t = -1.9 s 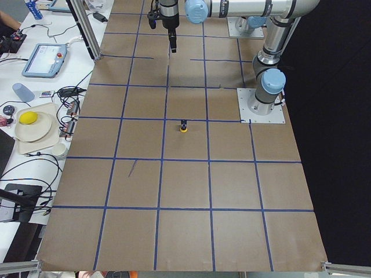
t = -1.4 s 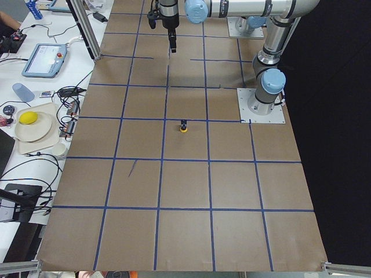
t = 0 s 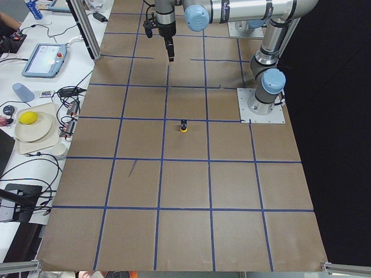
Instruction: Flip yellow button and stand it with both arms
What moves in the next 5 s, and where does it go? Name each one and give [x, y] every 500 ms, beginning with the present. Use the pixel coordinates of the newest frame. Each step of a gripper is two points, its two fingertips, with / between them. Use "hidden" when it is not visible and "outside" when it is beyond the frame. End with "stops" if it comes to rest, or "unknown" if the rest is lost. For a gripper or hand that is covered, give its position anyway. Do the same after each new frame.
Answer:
robot's left gripper: [172, 61]/[170, 49] [172, 79]/[168, 66] [177, 104]/[173, 90] [185, 119]/[182, 105] [187, 124]/[185, 110] [186, 127]/[184, 113] [187, 128]/[185, 114] [187, 127]/[186, 117] [187, 128]/[186, 119] [186, 128]/[185, 120] [185, 128]/[185, 122]

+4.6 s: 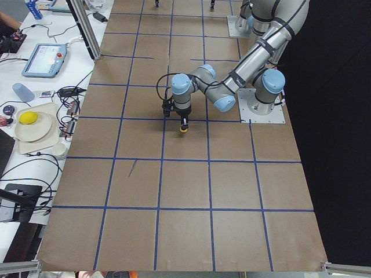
yellow push button with black body: [184, 126] [183, 126] [181, 122] [172, 96] [167, 81] hidden hidden hidden hidden hidden hidden
robot's left gripper: [186, 128]/[185, 120] [185, 128]/[185, 122] [184, 125]/[183, 118] [173, 99]/[171, 93] [167, 66]/[164, 60] [166, 33]/[161, 27] [169, 3]/outside outside outside stops

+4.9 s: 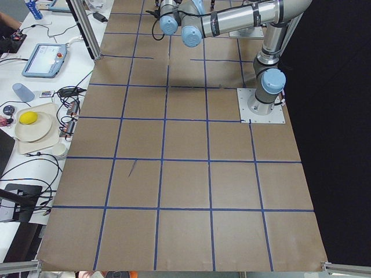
robot's left gripper: outside outside outside outside outside [169, 20]/[156, 12] [172, 46]/[162, 37] [178, 57]/[168, 46] [178, 59]/[170, 50] [179, 48]/[175, 39] [180, 48]/[179, 37]
robot's right gripper: outside outside outside outside outside outside outside outside [188, 0]/outside stops

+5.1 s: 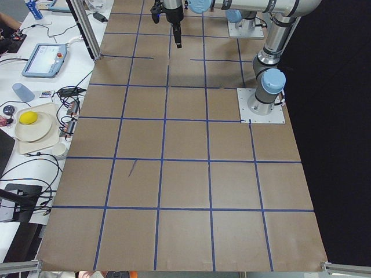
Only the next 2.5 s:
robot's left gripper: [180, 48]/[179, 37] [188, 51]/[187, 39] [189, 52]/[187, 40] [188, 52]/[187, 40] [188, 52]/[186, 40] [185, 51]/[184, 40]
robot's right gripper: [187, 3]/[186, 0] outside outside outside outside outside

